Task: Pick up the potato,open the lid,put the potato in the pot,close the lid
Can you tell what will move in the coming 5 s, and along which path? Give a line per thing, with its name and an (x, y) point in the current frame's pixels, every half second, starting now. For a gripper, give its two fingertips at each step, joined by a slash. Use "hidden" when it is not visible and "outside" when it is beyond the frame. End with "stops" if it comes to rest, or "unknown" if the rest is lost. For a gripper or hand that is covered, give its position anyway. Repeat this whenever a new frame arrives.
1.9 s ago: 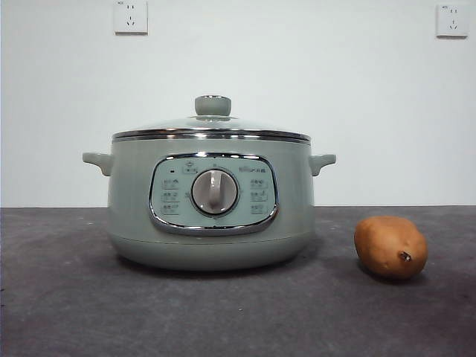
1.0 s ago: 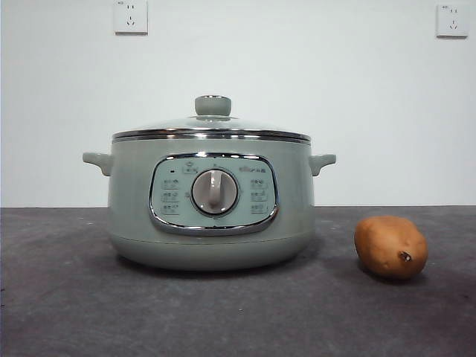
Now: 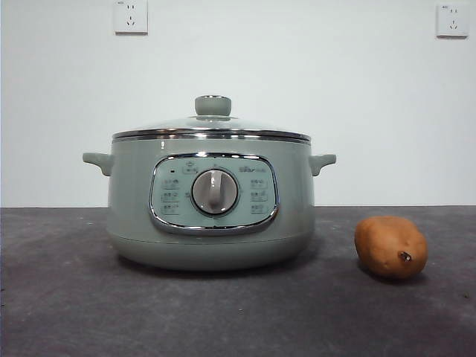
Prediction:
brown potato: (390, 248) (390, 248) (390, 248) (390, 248) (392, 248) (409, 237) (442, 183) (456, 154) (454, 112) (358, 70) hidden
glass lid with green knob: (212, 124) (212, 124) (212, 124) (212, 124) (212, 124) (212, 124) (212, 124) (212, 124) (208, 111) (132, 89) (48, 85)
left gripper: outside (0, 72)/(21, 37) (1, 93)/(48, 58) (18, 115)/(74, 80) (35, 124)/(95, 89) (79, 108)/(135, 71) (155, 97)/(204, 67) (182, 103)/(222, 91) (192, 91)/(225, 88) (120, 63)/(153, 63) (38, 57)/(73, 61)
right gripper: outside outside (450, 44)/(475, 78) (387, 149)/(451, 171) (359, 233)/(442, 241) (375, 237)/(440, 232) (411, 185)/(467, 176) (430, 156)/(473, 145) (428, 114)/(466, 101) (329, 71)/(379, 70) (220, 124)/(275, 131)

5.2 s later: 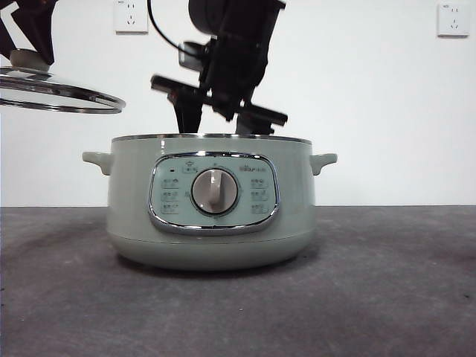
glass lid with green knob: (25, 86) (32, 85) (88, 86) (164, 102) (201, 121) (212, 124) stops
left gripper: (15, 59)/(51, 62) (20, 59)/(57, 62) (76, 59)/(111, 60) (154, 76)/(190, 75) (189, 100)/(223, 99) (197, 111)/(234, 109) (166, 88)/(214, 83) (97, 13)/(149, 2) outside outside outside
right gripper: (189, 164)/(242, 170) (176, 173)/(250, 183) (234, 31)/(306, 47) outside outside outside outside outside outside outside outside

